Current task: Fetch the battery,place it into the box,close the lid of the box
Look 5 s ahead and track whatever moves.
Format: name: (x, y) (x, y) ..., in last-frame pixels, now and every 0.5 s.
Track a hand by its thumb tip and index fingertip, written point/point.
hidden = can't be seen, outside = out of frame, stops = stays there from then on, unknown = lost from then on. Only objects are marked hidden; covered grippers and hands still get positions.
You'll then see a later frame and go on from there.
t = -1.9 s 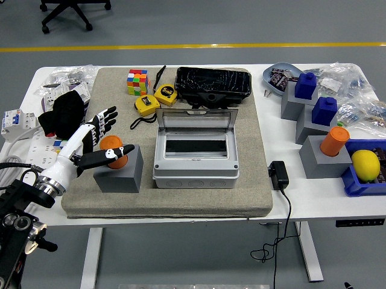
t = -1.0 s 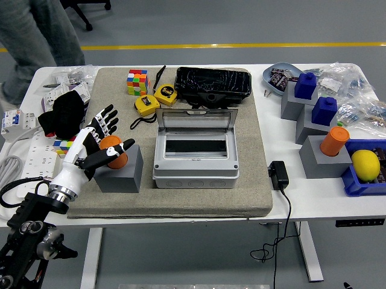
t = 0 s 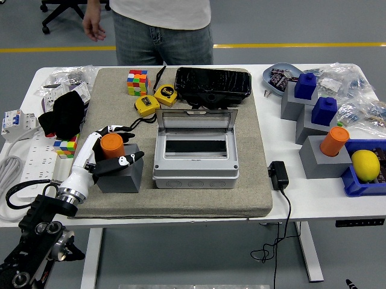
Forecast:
orange cylindrical battery: (115, 151) (114, 152) (114, 152) (115, 152) (116, 152) (116, 153) (117, 153) (115, 150) (112, 138) (124, 126) (159, 142)
left robot hand: (143, 154)/(131, 129) (141, 152)/(129, 132) (141, 151)/(127, 133) (144, 151)/(130, 134) (146, 151)/(132, 137) (147, 150)/(128, 140) (148, 149)/(130, 142) (147, 143)/(128, 137) (147, 132)/(126, 124) (163, 129)/(142, 119) (199, 157)/(179, 143)
human hand on the left: (101, 36)/(102, 40) (132, 26)/(134, 30) (149, 23)/(151, 28) (145, 30)/(147, 34) (153, 27)/(152, 32) (157, 25)/(156, 31) (156, 29)/(154, 35) stops
human hand on the right: outside outside outside outside (200, 105)/(195, 113) (195, 111)/(189, 123) stops

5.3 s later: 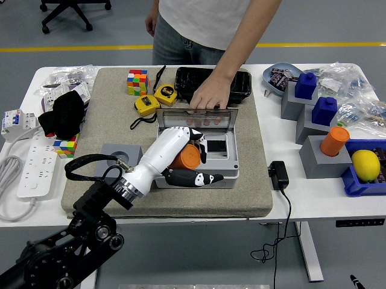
orange cylindrical battery: (183, 157) (198, 160) (201, 140) (191, 138) (192, 140) (192, 141) (191, 141) (191, 141) (192, 142) (193, 146) (195, 147)
left robot hand: (223, 178)/(204, 161) (235, 182)/(218, 166) (238, 159)/(223, 143) (225, 154)/(209, 139) (226, 157)/(211, 141) (227, 159)/(212, 139) (227, 159)/(211, 139) (227, 158)/(212, 139) (227, 157)/(214, 139) (227, 157)/(217, 134) (235, 153)/(227, 125)

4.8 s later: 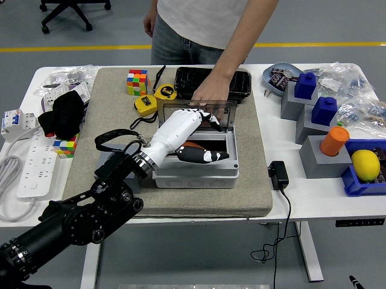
orange cylindrical battery: (192, 148) (197, 147) stops
transparent box lid: (197, 116) (197, 116) (197, 116) (197, 116) (197, 120) (197, 131) (197, 144) stops
left robot hand: (229, 156)/(220, 130) (236, 138)/(227, 108) (230, 105)/(220, 70) (217, 117)/(200, 77) (226, 130)/(205, 110) (233, 148)/(215, 127) (239, 155)/(223, 134) (185, 47)/(201, 31) (33, 67)/(34, 43) (43, 95)/(47, 72) (68, 103)/(80, 95)
human hand on the left: (153, 30)/(152, 37) (153, 30)/(152, 37) (153, 30)/(152, 37) (153, 30)/(152, 37) (153, 30)/(151, 37) (151, 27)/(150, 34) (128, 10)/(125, 14) outside outside outside outside
human hand on the right: (195, 111)/(189, 124) (195, 111)/(189, 124) (195, 111)/(189, 124) (195, 111)/(189, 124) (195, 111)/(189, 124) (195, 111)/(189, 123) (189, 108)/(186, 120) (130, 55)/(138, 65) outside outside outside

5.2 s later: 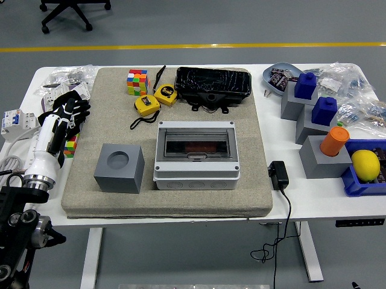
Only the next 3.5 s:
right robot hand: (353, 283)/(370, 288) (361, 284)/(378, 288) outside (359, 278)/(376, 288) (365, 273)/(381, 288) stops

